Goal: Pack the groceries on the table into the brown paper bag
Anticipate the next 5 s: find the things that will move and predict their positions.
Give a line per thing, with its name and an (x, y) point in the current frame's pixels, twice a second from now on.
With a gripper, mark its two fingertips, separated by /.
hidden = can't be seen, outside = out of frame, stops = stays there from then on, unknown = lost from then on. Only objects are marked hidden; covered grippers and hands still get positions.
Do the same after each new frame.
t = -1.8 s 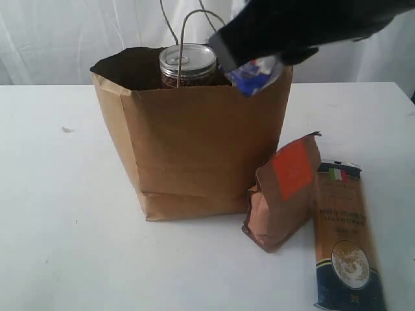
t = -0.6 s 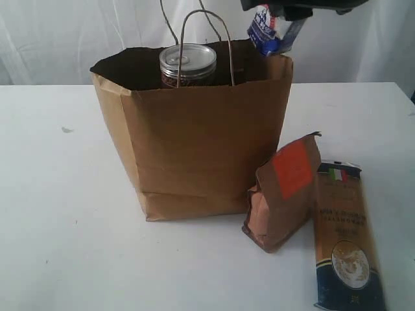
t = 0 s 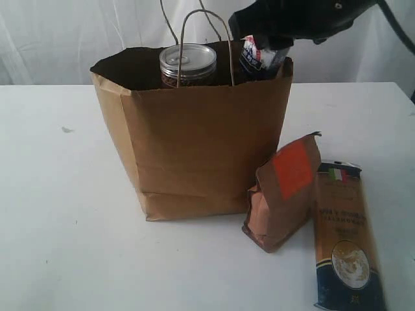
robot's right gripper: (256, 41)/(292, 30) (242, 60)/(274, 49) (243, 78)/(273, 67) (241, 82)/(272, 70) (230, 78)/(273, 61) (232, 66)/(276, 49) (236, 71)/(280, 54) (241, 62)/(287, 45) (301, 44)/(360, 33) (302, 102)/(354, 116) (319, 120)/(368, 137)

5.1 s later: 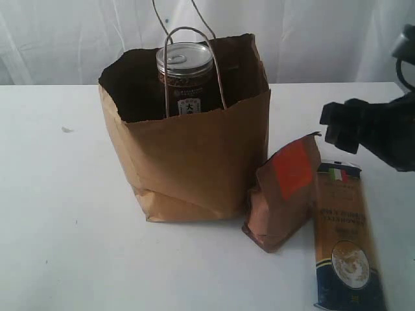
brown pouch with orange label: (283, 193) (283, 193) (283, 193) (283, 193) (286, 197) (294, 223) (294, 250) (290, 260) (282, 262) (274, 265) (275, 183)
robot's right gripper: (328, 132)/(378, 147) (327, 138)/(371, 161) (303, 116)/(339, 146) (278, 137)/(314, 164) (286, 155)/(302, 165) (296, 167)/(297, 168) (287, 225)/(287, 225) (261, 262)/(300, 233) (256, 290)/(295, 254) (256, 306)/(283, 277) (242, 241)/(270, 212)

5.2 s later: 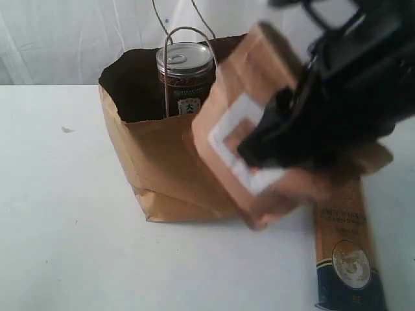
brown pouch with orange label: (278, 128) (258, 10) (244, 14) (241, 28) (246, 43) (248, 59) (247, 71) (246, 75) (242, 70) stops
robot's right gripper: (244, 162)/(278, 136) outside outside (212, 10)/(253, 10) (223, 33)/(263, 28) (223, 54)/(261, 50) (221, 80)/(256, 76) (222, 90)/(255, 85) (216, 73)/(262, 64) (233, 14)/(284, 7) (315, 0)/outside

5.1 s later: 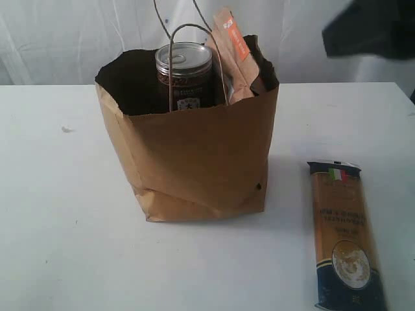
spaghetti packet: (346, 237) (346, 237) (346, 237) (346, 237) (346, 237) (345, 238) (346, 236) (362, 237) (356, 154) (341, 57) (301, 6)
robot's right gripper: (330, 42)/(390, 31) (370, 233)/(384, 233) (365, 244)/(379, 242) (335, 188)/(395, 192) (327, 160)/(382, 167) (315, 184)/(364, 190) (306, 195)/(349, 197) (318, 188)/(342, 187) (340, 105)/(368, 104) outside outside

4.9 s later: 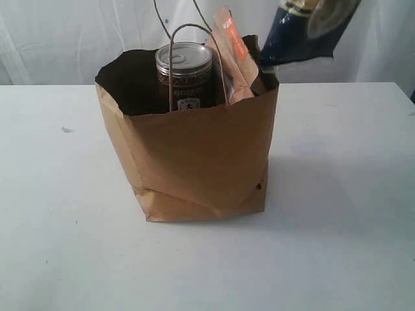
brown pouch with orange label: (239, 69) (239, 69) (239, 69) (239, 69) (239, 69) (240, 70) (237, 71) (234, 73) (231, 75) (231, 77) (230, 80)
spaghetti packet: (318, 6) (233, 5) (185, 12) hidden hidden (200, 16) (198, 30) (196, 46) (194, 63) (195, 74) (193, 88)
jar with silver lid: (185, 88) (185, 88) (185, 88) (185, 88) (185, 88) (185, 88) (182, 88) (178, 87) (173, 86) (171, 84) (169, 85)
robot's right gripper: outside outside outside outside outside outside outside outside outside outside (141, 6)/outside

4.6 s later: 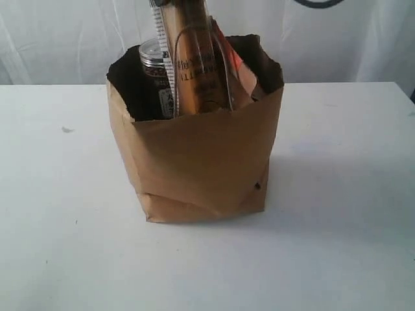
brown pouch with orange label: (231, 77) (230, 81) (228, 86) (227, 91) (225, 92) (224, 91) (224, 92) (225, 94) stops
spaghetti packet: (196, 77) (193, 90) (190, 104) (183, 102) (173, 92) (154, 89) (173, 111) (183, 118) (184, 128) (180, 131) (170, 133)
robot's right gripper: outside (139, 6)/outside (151, 27)/(181, 18) (146, 34)/(175, 26) outside (114, 2)/(145, 0) (145, 30)/(174, 28) (153, 46)/(181, 42) (154, 59)/(196, 51) (155, 57)/(197, 49) (157, 28)/(203, 22)

